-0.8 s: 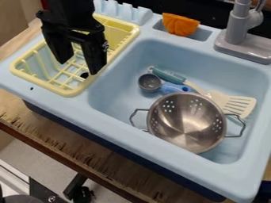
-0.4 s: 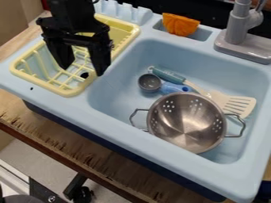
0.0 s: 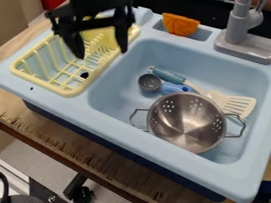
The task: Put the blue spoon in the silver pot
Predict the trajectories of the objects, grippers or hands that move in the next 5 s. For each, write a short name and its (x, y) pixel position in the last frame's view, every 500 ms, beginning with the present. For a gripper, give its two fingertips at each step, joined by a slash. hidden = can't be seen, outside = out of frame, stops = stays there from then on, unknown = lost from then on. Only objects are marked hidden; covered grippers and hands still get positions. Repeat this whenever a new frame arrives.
blue spoon with gray scoop: (164, 85) (164, 85) (164, 85) (164, 85) (164, 86) (164, 87) (167, 88) (163, 75) (158, 64) (176, 87) (192, 113)
black robot gripper: (82, 58)/(124, 53) (118, 64)/(154, 51) (154, 70)/(183, 50) (152, 84)/(179, 65) (153, 94)/(177, 75) (154, 98)/(176, 81) (159, 96)/(173, 85) (158, 81)/(167, 74) (153, 71)/(162, 63) (169, 94)/(181, 84) (169, 118)/(193, 101)

